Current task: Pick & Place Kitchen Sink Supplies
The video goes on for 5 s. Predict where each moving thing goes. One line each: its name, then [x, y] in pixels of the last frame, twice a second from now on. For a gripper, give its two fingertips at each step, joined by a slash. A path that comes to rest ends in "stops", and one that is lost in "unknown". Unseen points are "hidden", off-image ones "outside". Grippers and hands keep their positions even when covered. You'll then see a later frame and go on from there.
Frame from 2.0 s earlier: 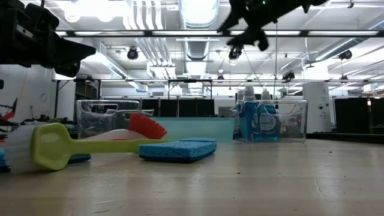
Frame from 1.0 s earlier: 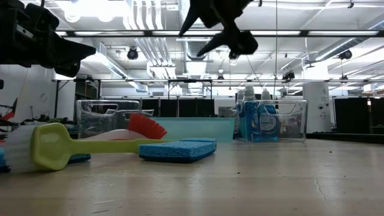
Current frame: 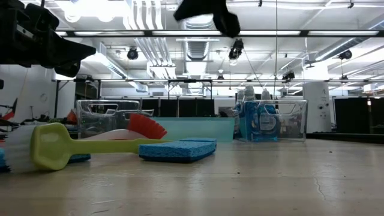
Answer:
blue sponge: hidden hidden hidden hidden hidden hidden hidden [98, 89] [115, 59] [119, 72] [119, 99]
robot's left gripper: [92, 57]/[91, 57] [89, 35]/[89, 35] [89, 15]/[88, 14] [55, 95]/[55, 80] [46, 122]/[41, 111] [47, 142]/[42, 135] [42, 154]/[40, 153] [75, 110]/[75, 110] [106, 51]/[106, 51] [108, 65]/[108, 65] [116, 93]/[116, 93]
robot's right gripper: [176, 19]/[176, 20] outside outside outside [192, 8]/[192, 8] [192, 8]/[192, 8] [192, 8]/[192, 8] [192, 8]/[192, 8] outside outside outside

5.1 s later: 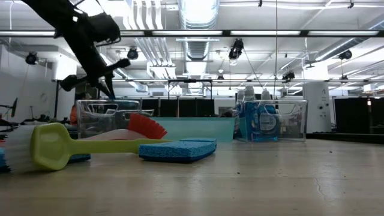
blue sponge: [119, 105] [117, 114] [116, 122] [116, 128] hidden hidden hidden hidden hidden hidden hidden
robot's left gripper: [115, 98]/[115, 98] [119, 110]/[120, 110] [113, 119]/[114, 119] [110, 120]/[116, 118] [134, 88]/[143, 81] [175, 45]/[181, 33] [189, 85]/[198, 74] [191, 121]/[202, 112] [188, 133]/[199, 126] [185, 139]/[197, 132] [194, 137]/[195, 137]

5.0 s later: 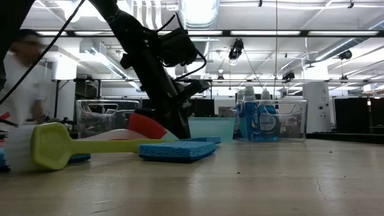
blue sponge: [197, 142] [180, 96] [151, 69] [121, 83] [118, 106] [116, 117] [113, 128] [114, 131] stops
robot's left gripper: [194, 137]/[195, 137] [201, 92]/[201, 92] [132, 67]/[132, 67] [109, 82]/[109, 82] [113, 112]/[113, 112] [116, 121]/[116, 121] [112, 128]/[112, 128] [113, 130]/[113, 130] [112, 128]/[119, 126] [126, 94]/[133, 90] [166, 46]/[170, 37]

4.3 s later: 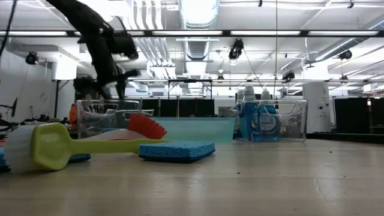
blue sponge: [177, 151] [177, 151] [177, 151] [177, 151] [177, 152] [176, 152] [179, 110] [182, 68] [148, 57] [132, 81] [122, 101]
robot's left gripper: [117, 110]/[125, 107] [149, 70]/[154, 64] [178, 36]/[181, 24] [208, 54]/[209, 42] [209, 100]/[207, 93] [198, 143]/[195, 139] [198, 138]/[198, 138] [193, 74]/[193, 74] [155, 58]/[155, 58] [131, 77]/[131, 77] [128, 102]/[128, 102]

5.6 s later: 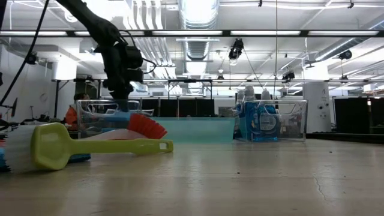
blue sponge: [119, 117] [119, 120] [118, 124] stops
robot's left gripper: [128, 113]/[128, 113] [128, 115]/[128, 115] [126, 119]/[126, 119] [127, 119]/[127, 119] [126, 119]/[126, 119] [124, 121]/[124, 121] [124, 121]/[123, 121] [130, 103]/[130, 103] [135, 62]/[134, 59] [133, 31]/[130, 25] [126, 24]/[114, 6]

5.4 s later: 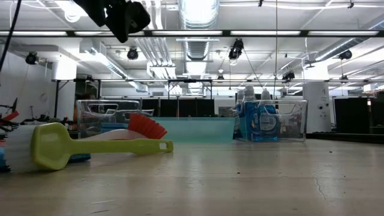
blue sponge: [37, 158] [37, 158] [36, 158] [36, 158] [38, 114] [57, 69] [93, 63] [115, 81] [121, 102] [122, 109] [121, 110]
robot's left gripper: [125, 34]/[106, 20] [102, 72]/[77, 63] [84, 127]/[54, 123] [86, 154]/[61, 154] [80, 122]/[80, 122] [96, 66]/[96, 66] [111, 62]/[111, 62] [123, 74]/[123, 74] [128, 102]/[128, 102] [127, 106]/[127, 106] [125, 112]/[125, 112]

